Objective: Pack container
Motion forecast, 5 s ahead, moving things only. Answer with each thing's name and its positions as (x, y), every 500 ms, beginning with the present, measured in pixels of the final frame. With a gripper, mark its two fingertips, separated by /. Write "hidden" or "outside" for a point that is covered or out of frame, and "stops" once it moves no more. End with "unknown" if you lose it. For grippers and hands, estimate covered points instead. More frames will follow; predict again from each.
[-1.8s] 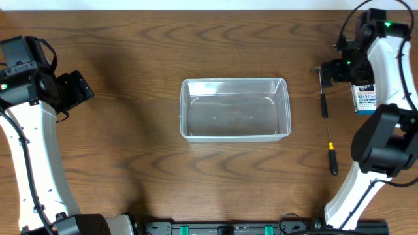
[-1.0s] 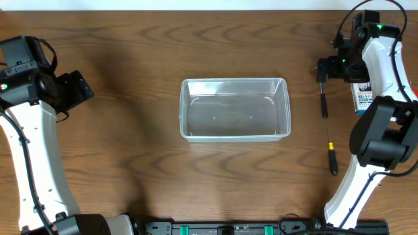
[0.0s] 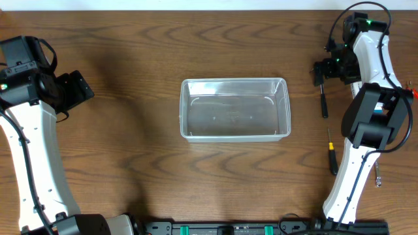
robot's right gripper: (316, 84)/(345, 82) (310, 86)/(339, 83) (309, 86)/(337, 83) (310, 86)/(338, 83) (310, 85)/(338, 83) (310, 84)/(338, 83) (310, 84)/(338, 83) (309, 85)/(338, 85) (309, 85)/(337, 84) (310, 83)/(336, 83) (317, 82)/(328, 83)

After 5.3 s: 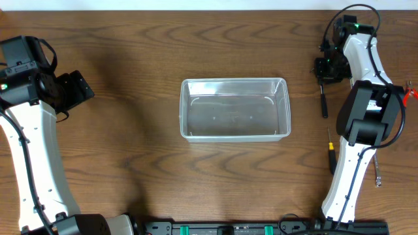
small hammer with black handle: (321, 91) (327, 80) (332, 69) (275, 85) (266, 81) (253, 90) (239, 101) (238, 108) (237, 114) (237, 119) (237, 120)
robot's right gripper: (320, 82)/(325, 83) (322, 83)/(323, 84) (326, 53)/(327, 53) (265, 79)/(266, 78) (254, 79)/(255, 78) (240, 90)/(241, 89) (228, 101)/(228, 100) (227, 109)/(227, 108) (226, 115)/(226, 114) (226, 120)/(226, 115) (226, 126)/(228, 113)

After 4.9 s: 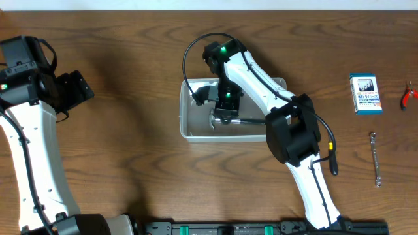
robot's right gripper: (226, 124)/(227, 113) (228, 126)/(231, 101) (266, 89)/(286, 58) (362, 73)/(404, 68) (359, 83)/(399, 81) (357, 119)/(404, 120) (342, 134)/(381, 139) (331, 145)/(368, 146) (326, 151)/(360, 149) (324, 150)/(356, 149) (320, 153)/(352, 151)

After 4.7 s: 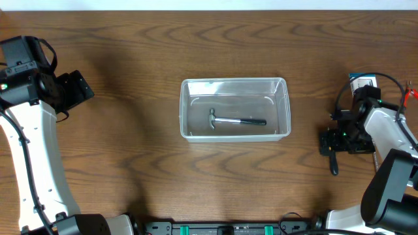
black and yellow screwdriver: (332, 153) (332, 153) (332, 153) (332, 153) (332, 153) (332, 153) (345, 127) hidden hidden hidden (240, 109)
robot's right gripper: (322, 153)/(353, 151) (319, 156)/(350, 155) (318, 155)/(349, 153) (318, 154)/(348, 153) (322, 153)/(342, 153) (330, 153)/(336, 153) (341, 139)/(345, 139) (316, 63)/(320, 61) (250, 75)/(252, 71) (243, 99)/(243, 96) (239, 111)/(240, 108)

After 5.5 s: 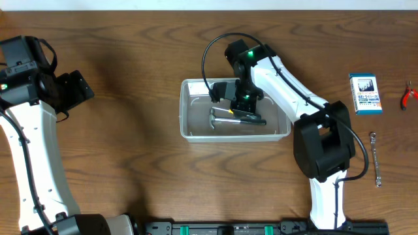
black and yellow screwdriver: (238, 113) (237, 118) (236, 124) stops
robot's right gripper: (237, 116)/(237, 112) (236, 118)/(237, 110) (236, 112)/(241, 95) (289, 82)/(313, 51) (383, 65)/outside (378, 60)/(417, 57) (364, 74)/(397, 76) (354, 88)/(384, 88) (352, 97)/(382, 97) stops

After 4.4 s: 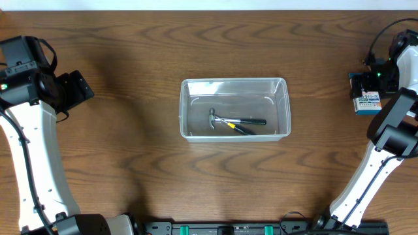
blue and white box: (365, 93) (365, 93) (365, 93) (365, 90) (366, 72) (320, 42) (246, 72) (236, 104) (240, 108) stops
robot's right gripper: (353, 97)/(383, 97) (352, 98)/(382, 98) (353, 98)/(380, 98) (355, 99)/(377, 99) (355, 80)/(377, 79) (312, 45)/(334, 30) (246, 92)/(253, 67) (241, 119)/(243, 96) (240, 127)/(242, 104) (234, 114)/(241, 85) (275, 92)/(303, 64)

